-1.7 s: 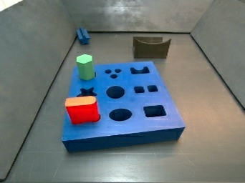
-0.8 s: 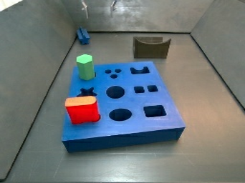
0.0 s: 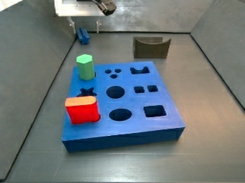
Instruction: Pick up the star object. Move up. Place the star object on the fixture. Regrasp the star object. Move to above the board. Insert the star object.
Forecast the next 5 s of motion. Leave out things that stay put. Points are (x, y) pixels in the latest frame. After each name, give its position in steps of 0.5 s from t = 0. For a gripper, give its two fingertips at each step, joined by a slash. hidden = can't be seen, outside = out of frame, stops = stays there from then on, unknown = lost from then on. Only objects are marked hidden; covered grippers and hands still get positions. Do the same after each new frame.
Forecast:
blue star peg: (83, 36) (83, 36) (83, 36) (86, 36) (86, 34) (84, 30) (83, 23) (82, 14) (80, 3) (85, 2) (90, 1)
gripper: (97, 33)/(77, 33) (96, 37)/(77, 38) (96, 40)/(77, 41) (91, 41)/(83, 41) (90, 40)/(82, 41) (89, 36)/(81, 37) (89, 28)/(80, 28) (88, 18)/(78, 18) (86, 6)/(76, 6) outside outside

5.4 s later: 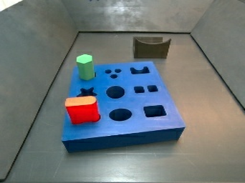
blue star peg: (94, 0) (107, 0) (120, 0) (134, 2) (146, 4) (150, 15) (151, 28) (152, 36) stops
gripper: outside outside (128, 2)/(116, 3) (142, 4)/(129, 5) (154, 5)/(141, 5) (162, 9)/(150, 9) (159, 30)/(148, 30) (158, 43)/(148, 43) (164, 43)/(142, 43) (168, 28)/(144, 27) (172, 12)/(146, 10)

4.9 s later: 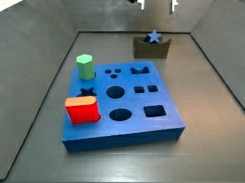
gripper: (171, 13)/(145, 12) (176, 2)/outside (175, 3)/outside (174, 2)/outside outside outside outside (166, 10)/(141, 8) (162, 28)/(139, 27) (161, 40)/(139, 40) (161, 41)/(140, 41)

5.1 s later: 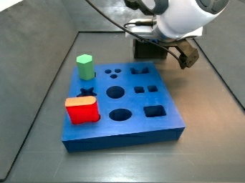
blue star peg: (152, 38) (156, 25) (158, 10) (158, 0) hidden hidden (117, 0) (114, 0) (101, 18) (84, 46) (82, 59)
gripper: (157, 41)/(144, 41) (161, 28)/(150, 29) (166, 4)/(154, 4) outside outside outside outside outside outside (94, 42)/(77, 38) (93, 66)/(79, 61)

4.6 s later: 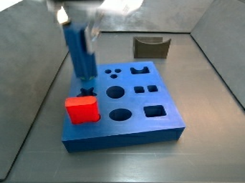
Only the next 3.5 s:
blue star peg: (81, 51) (82, 61) (84, 70) (84, 76) (80, 81) (80, 85) (87, 89) (93, 92)
blue board with shaped holes: (122, 105) (122, 105) (122, 105) (122, 105) (118, 105) (117, 105) (123, 106) (129, 107)
red rounded block peg: (83, 110) (83, 110) (83, 110) (83, 110) (79, 110) (78, 110) (85, 111) (91, 111)
gripper: (91, 50)/(75, 46) (97, 69)/(82, 64) (95, 71)/(81, 66) (93, 74)/(78, 69) (86, 77)/(72, 72) (87, 81)/(73, 75) (95, 86)/(81, 80) (106, 91)/(92, 85)

